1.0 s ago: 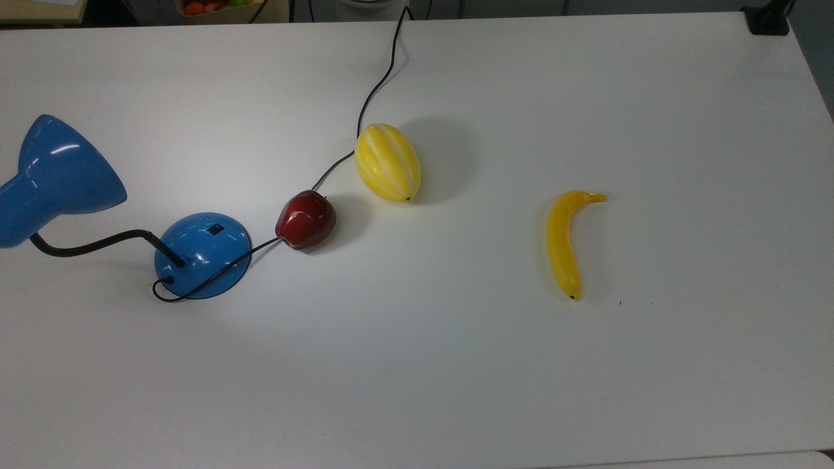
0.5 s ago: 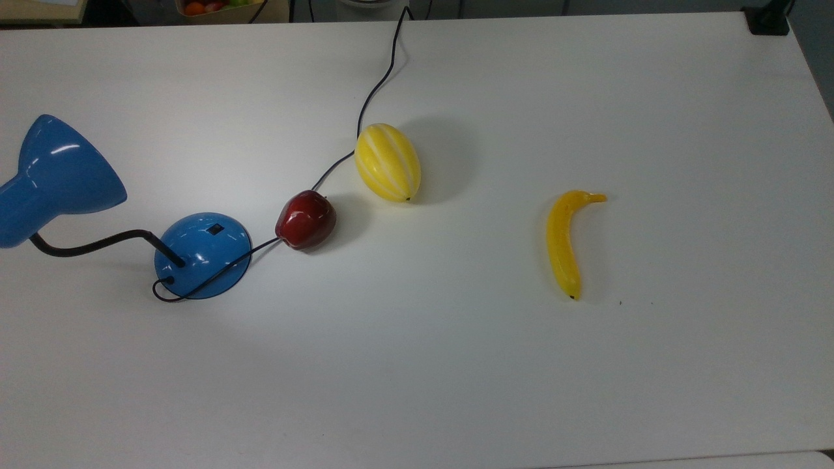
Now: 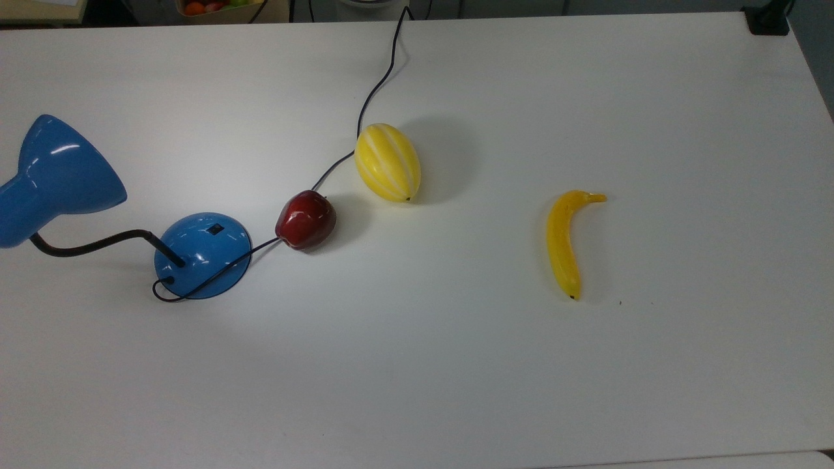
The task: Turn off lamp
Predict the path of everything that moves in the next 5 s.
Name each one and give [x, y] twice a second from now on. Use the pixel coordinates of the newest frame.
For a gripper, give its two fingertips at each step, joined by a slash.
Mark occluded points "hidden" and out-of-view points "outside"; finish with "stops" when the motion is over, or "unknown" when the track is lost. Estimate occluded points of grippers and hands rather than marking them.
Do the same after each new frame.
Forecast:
gripper: outside outside outside [228, 12]/[290, 17] [218, 51]/[274, 56] [234, 98]/[239, 99] [233, 148]/[233, 148] [228, 161]/[228, 161] [206, 181]/[206, 181] [208, 198]/[209, 198] [211, 216]/[211, 216]

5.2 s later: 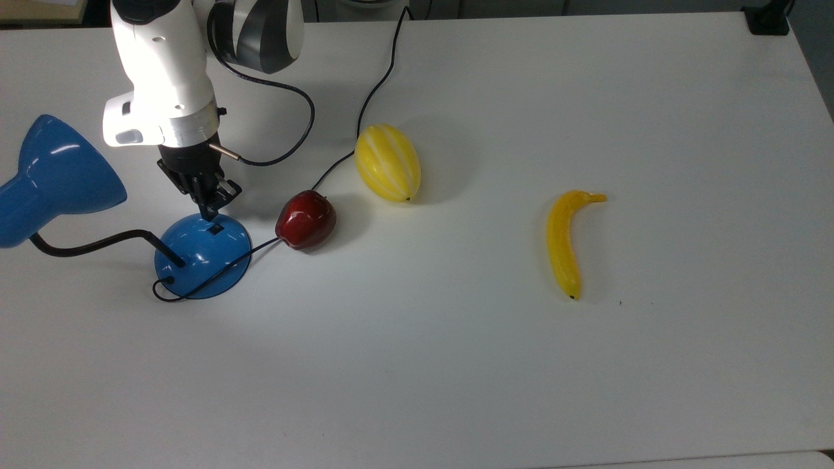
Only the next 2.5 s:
gripper: [212, 217]/[212, 217] [221, 225]/[221, 225] [222, 226]/[222, 226] [223, 226]/[223, 227] [224, 224]/[224, 224] [228, 184]/[228, 184]

